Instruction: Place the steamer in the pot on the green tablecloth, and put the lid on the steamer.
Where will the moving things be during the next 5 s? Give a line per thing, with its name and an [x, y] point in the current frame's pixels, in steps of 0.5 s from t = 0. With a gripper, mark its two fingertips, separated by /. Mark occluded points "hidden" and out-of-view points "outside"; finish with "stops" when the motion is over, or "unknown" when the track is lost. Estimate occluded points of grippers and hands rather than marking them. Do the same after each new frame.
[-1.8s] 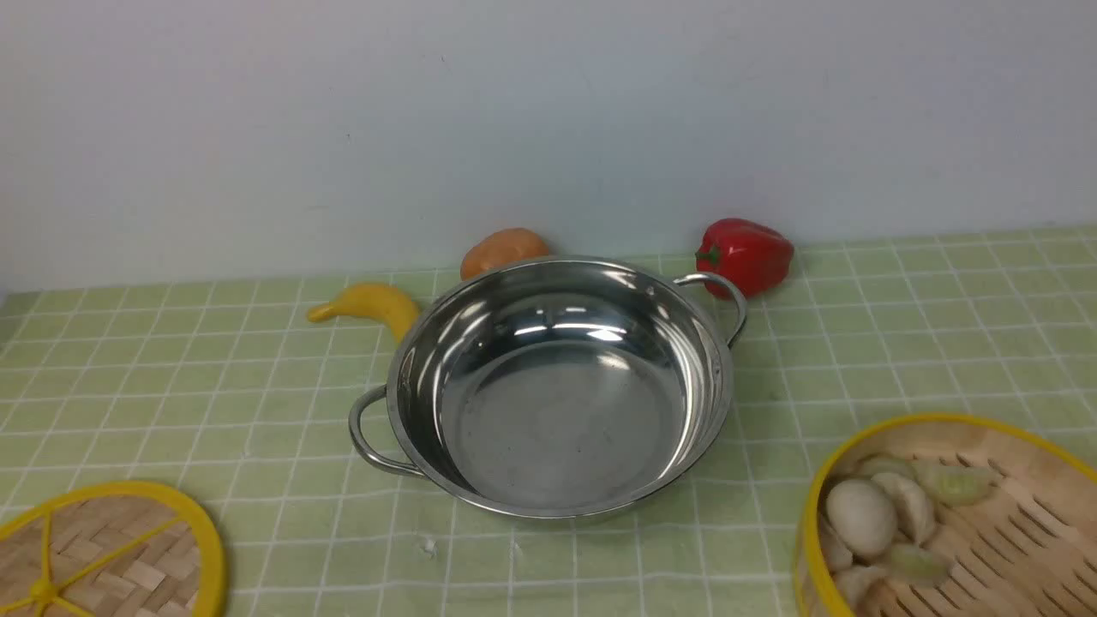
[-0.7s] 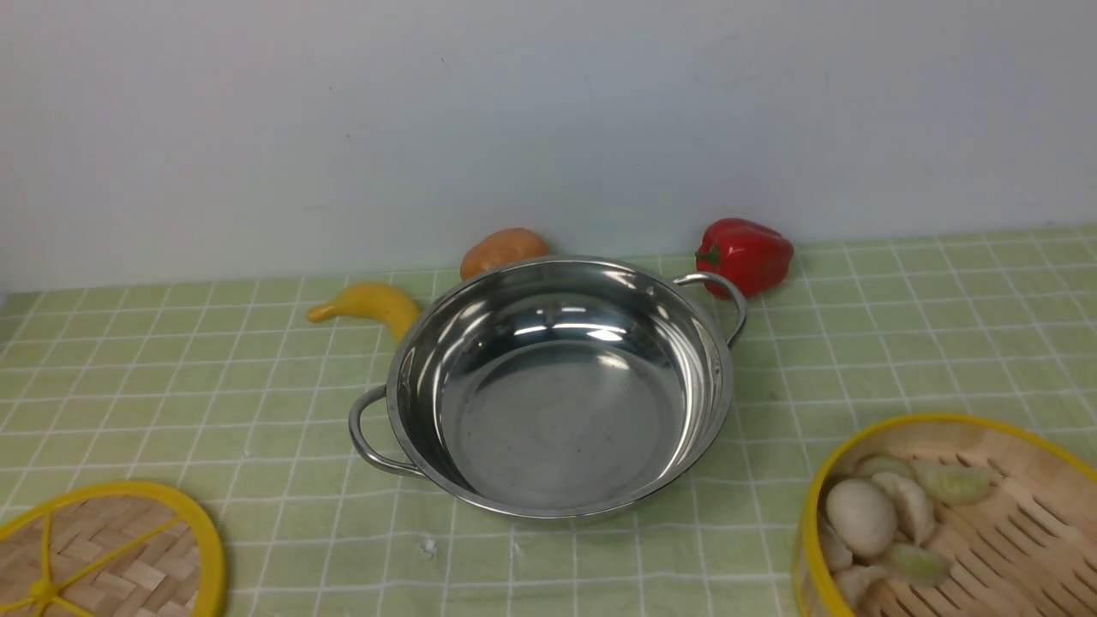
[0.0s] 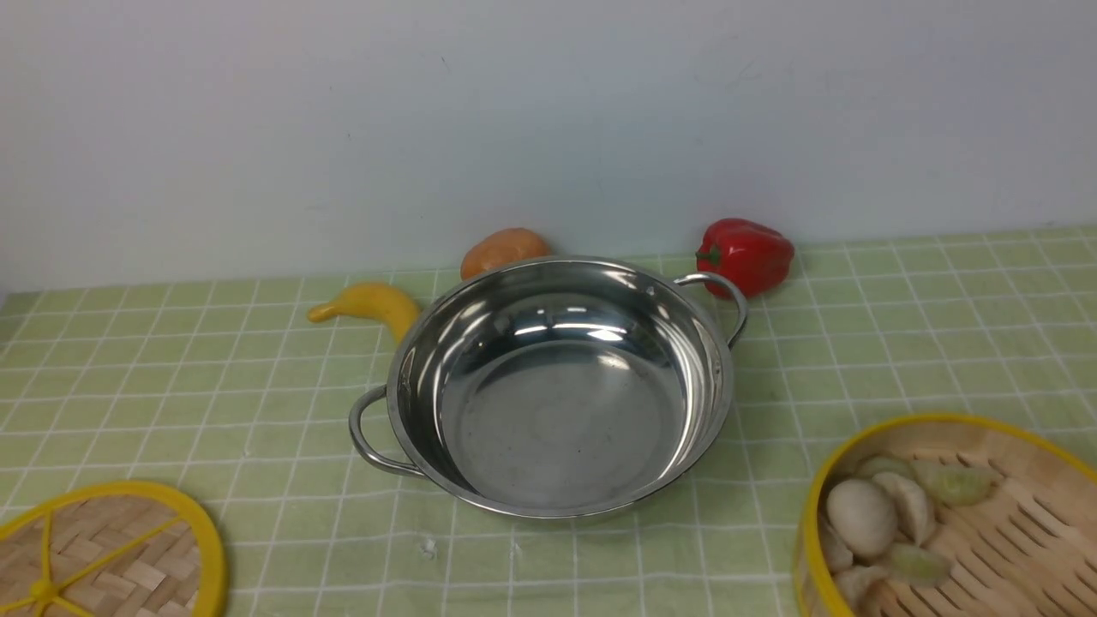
bamboo steamer basket with food: [974, 555] [974, 555] [974, 555] [974, 555] [974, 555] [997, 541] [802, 335] [641, 302] [565, 337] [572, 374] [565, 385]
robot's right gripper: outside [1065, 557]/outside [924, 578]/[949, 553] outside/[915, 604] outside outside [782, 434]/[787, 423] [576, 441]/[577, 431] [570, 467]/[570, 457] [584, 491]/[583, 482] [583, 499]/[581, 455]

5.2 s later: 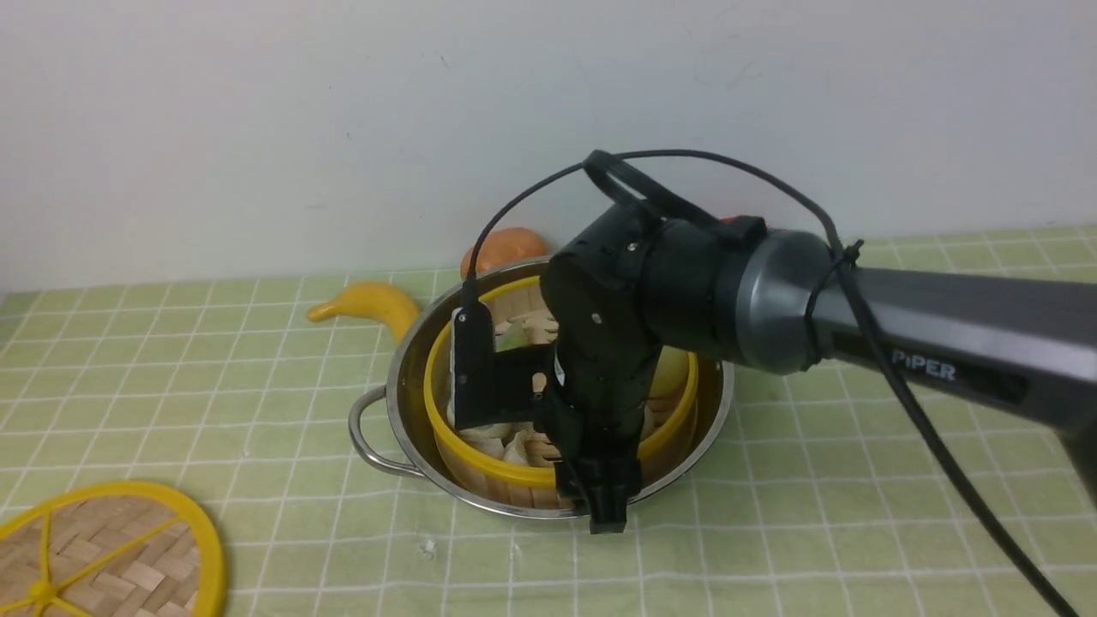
robot's left gripper: outside outside outside outside outside outside outside outside outside [1, 585]/[34, 568] outside/[16, 506]
robot's right gripper: [586, 498]/[585, 441] [587, 410]/[597, 367] [583, 210]/[583, 210] [730, 239]/[733, 237] outside outside outside outside outside stops

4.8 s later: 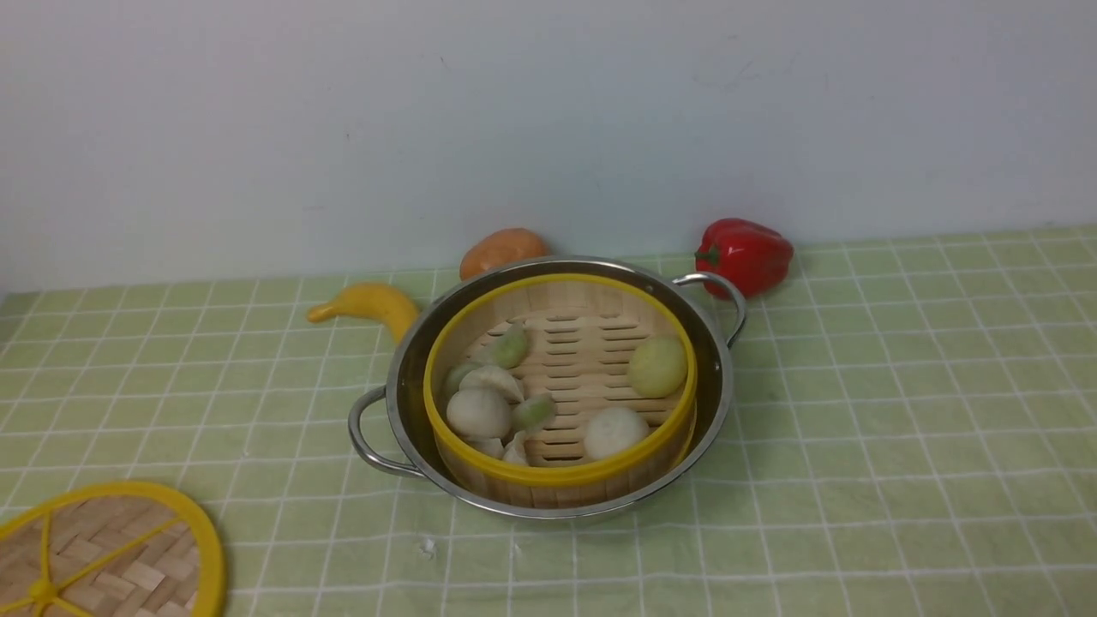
woven lid with yellow rim: [51, 598] [51, 598] [51, 598] [51, 598] [51, 598] [49, 597] [42, 568] [190, 457] [443, 305] [527, 322] [553, 362]
robot's left gripper: outside outside outside/[26, 593] [26, 582]/[70, 568] [15, 593]/[60, 575] [14, 597]/[58, 581] [32, 594]/[55, 587] [98, 293]/[119, 294] [433, 210]/[444, 224] [543, 299]/[550, 314] [550, 310]/[556, 325]

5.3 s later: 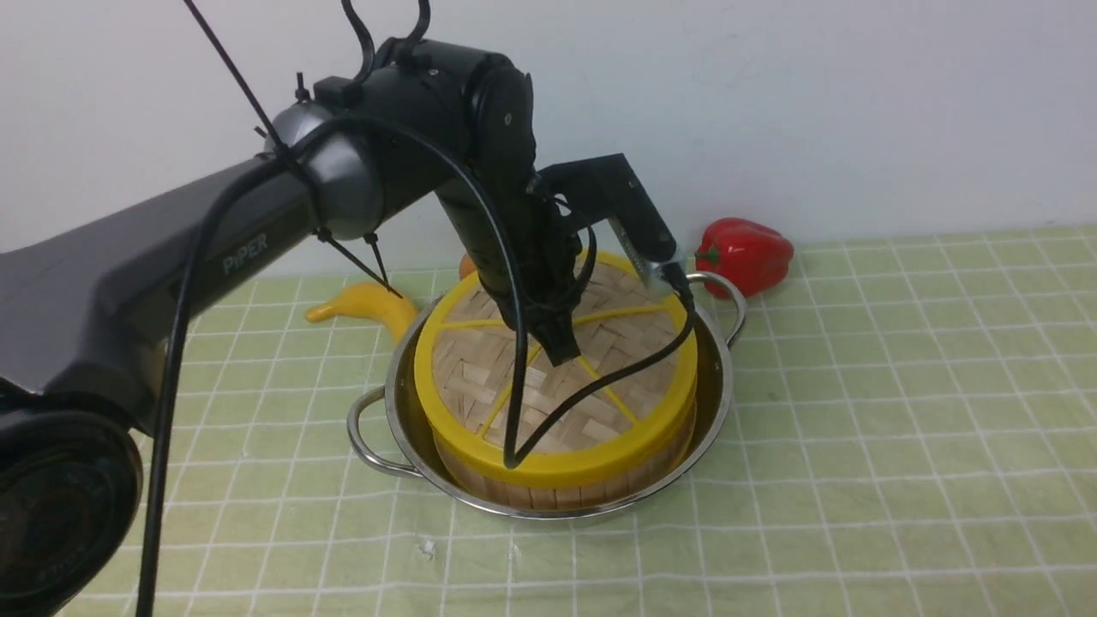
robot's left gripper: [551, 319]/[557, 333] [556, 316]/[563, 331] [535, 300]/[553, 332] [392, 37]/[398, 41] outside outside outside outside stops

